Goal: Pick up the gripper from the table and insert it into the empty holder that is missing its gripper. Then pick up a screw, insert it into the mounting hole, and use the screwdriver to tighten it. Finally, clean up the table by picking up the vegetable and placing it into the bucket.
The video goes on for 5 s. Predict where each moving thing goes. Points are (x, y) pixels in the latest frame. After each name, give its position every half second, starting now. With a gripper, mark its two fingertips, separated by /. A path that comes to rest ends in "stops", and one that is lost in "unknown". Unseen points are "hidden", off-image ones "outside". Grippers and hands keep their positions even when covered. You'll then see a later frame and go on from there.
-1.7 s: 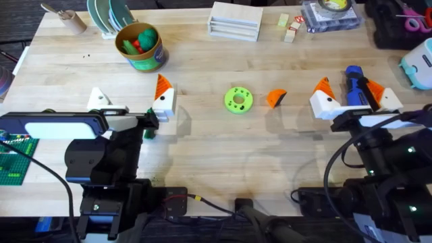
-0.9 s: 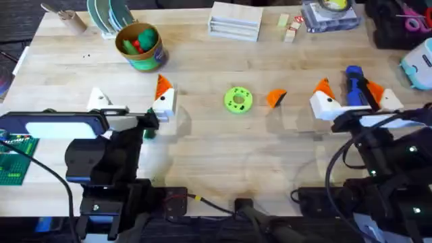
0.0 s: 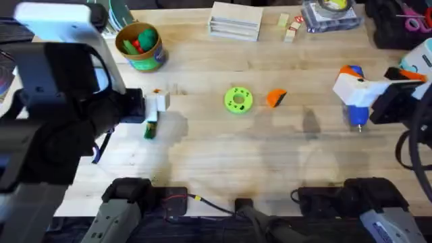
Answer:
left gripper: (101, 93)/(157, 90) (101, 88)/(157, 85) (98, 77)/(155, 76) (53, 15)/(137, 20) (53, 13)/(138, 15) (53, 16)/(141, 12) (65, 37)/(151, 22) (89, 59)/(165, 50) (91, 66)/(167, 58) (96, 69)/(168, 61) (108, 76)/(173, 69)

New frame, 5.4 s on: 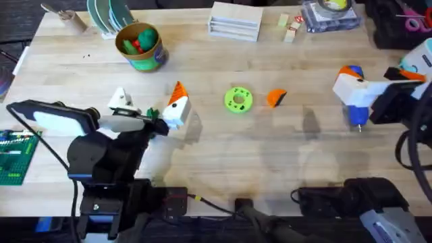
left gripper: (121, 87)/(179, 81) (121, 87)/(179, 81) (121, 86)/(179, 81) (131, 86)/(189, 88) (149, 85)/(205, 99) (175, 92)/(223, 128) (182, 97)/(226, 138) stops
right gripper: (346, 65)/(389, 69) (346, 65)/(389, 69) (346, 65)/(389, 69) (346, 65)/(389, 69) (346, 65)/(389, 69) (337, 74)/(375, 80) (300, 92)/(331, 95) (282, 97)/(313, 97) (266, 101)/(296, 99) (268, 100)/(288, 99) (269, 99)/(279, 100)

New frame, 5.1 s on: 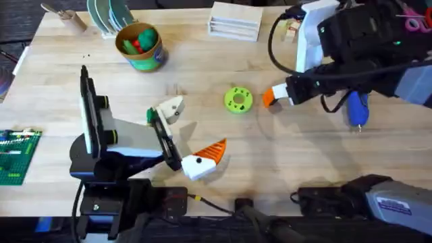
orange gripper fingertip: (271, 98) (239, 95) (207, 97) (190, 107) (183, 106) (178, 104) (173, 103) (175, 103) (196, 77) (280, 77) hidden
left gripper: (182, 97)/(226, 138) (182, 97)/(226, 138) (182, 97)/(226, 138) (180, 96)/(225, 136) (175, 94)/(223, 131) (171, 92)/(221, 126) (168, 91)/(219, 122) (170, 92)/(220, 124) (176, 93)/(223, 131) stops
right gripper: (269, 99)/(277, 100) (238, 94)/(244, 97) (208, 94)/(214, 98) (193, 100)/(198, 104) (186, 97)/(192, 102) (179, 95)/(185, 100) (172, 93)/(178, 99) (173, 92)/(180, 98) (197, 66)/(203, 72) (279, 72)/(285, 76) (286, 89)/(292, 90)

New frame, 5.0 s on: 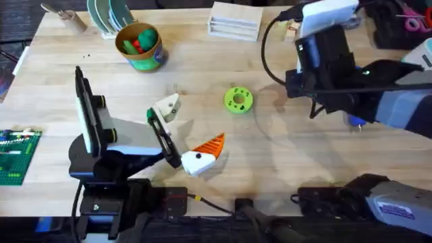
orange gripper fingertip: hidden hidden hidden hidden hidden (286, 95) (286, 95) (285, 95) (284, 95) (288, 92) (302, 63)
right gripper: (286, 89)/(292, 90) (282, 95)/(294, 96) (278, 97)/(299, 97) (275, 99)/(303, 98) (274, 98)/(306, 96) (278, 92)/(308, 93) (275, 85)/(304, 91) (274, 89)/(300, 95) (279, 94)/(292, 97) (286, 90)/(292, 92) (300, 61)/(306, 66)

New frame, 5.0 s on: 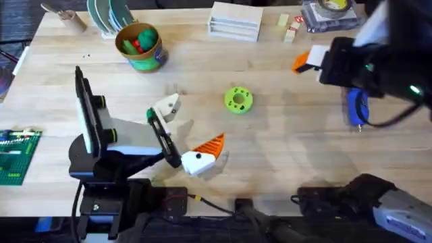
orange gripper fingertip: (302, 63) (258, 82) (223, 101) (200, 107) (190, 107) (187, 106) (181, 104) (175, 101) (176, 102) (179, 104) (180, 106)
left gripper: (178, 94)/(224, 132) (178, 94)/(224, 132) (178, 94)/(224, 132) (177, 93)/(224, 131) (177, 94)/(224, 132) (177, 93)/(224, 131) (175, 93)/(222, 130) (169, 90)/(219, 124) (170, 91)/(220, 125) (174, 92)/(222, 129) (176, 93)/(224, 131)
right gripper: (300, 61)/(306, 66) (258, 80)/(263, 85) (224, 99)/(229, 104) (202, 104)/(207, 109) (193, 104)/(198, 109) (190, 103)/(195, 108) (181, 102)/(186, 107) (171, 97)/(177, 102) (172, 96)/(178, 101) (175, 97)/(182, 102) (178, 97)/(184, 102)

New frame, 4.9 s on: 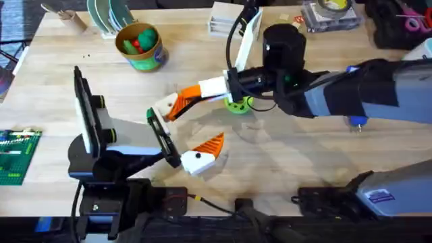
orange gripper fingertip: (181, 106) (178, 105) (173, 102) (175, 103) (180, 105) (184, 107) stops
left gripper: (177, 93)/(224, 132) (173, 92)/(221, 128) (165, 89)/(216, 118) (167, 90)/(217, 120) (171, 91)/(221, 126) (203, 102)/(224, 133) stops
right gripper: (178, 97)/(184, 102) (175, 95)/(182, 100) (167, 92)/(174, 99) (169, 90)/(178, 101) (173, 91)/(186, 103) (178, 82)/(194, 95) (200, 49)/(215, 63) (231, 51)/(252, 61) (248, 63)/(274, 67) (240, 87)/(265, 82) (233, 107)/(259, 92)

